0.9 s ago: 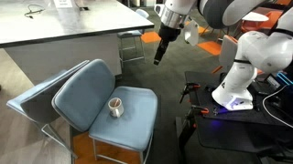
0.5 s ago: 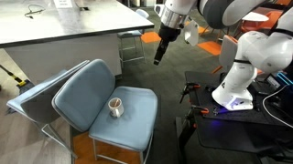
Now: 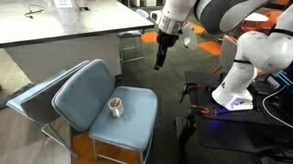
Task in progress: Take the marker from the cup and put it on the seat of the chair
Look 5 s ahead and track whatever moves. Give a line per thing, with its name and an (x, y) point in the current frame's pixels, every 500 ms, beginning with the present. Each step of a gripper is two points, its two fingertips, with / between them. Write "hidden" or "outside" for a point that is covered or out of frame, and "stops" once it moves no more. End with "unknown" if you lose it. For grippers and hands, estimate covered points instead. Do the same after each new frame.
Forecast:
gripper: (158, 56)/(156, 69) (139, 66)/(141, 80) (118, 73)/(122, 85) (114, 76)/(119, 87) (115, 77)/(120, 88) (120, 89)/(129, 97) (117, 93)/(125, 100) (112, 95)/(120, 101) (110, 97)/(118, 103) (113, 99)/(118, 103) (115, 100)/(119, 103)

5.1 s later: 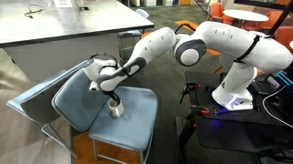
orange-capped marker: (115, 104) (116, 105) (116, 106) (117, 107) (117, 106) (114, 103) (112, 98) (113, 93) (122, 92) (130, 99) (132, 102)
gripper: (115, 100)/(119, 103) (116, 100)/(119, 103) (117, 101)/(120, 103) (119, 102)/(120, 103) (118, 102)/(119, 103) (116, 98)/(117, 98) (115, 92)/(115, 92) (114, 87)/(115, 87) (124, 86)/(125, 87) (131, 94)/(132, 94) (129, 92)/(132, 95)

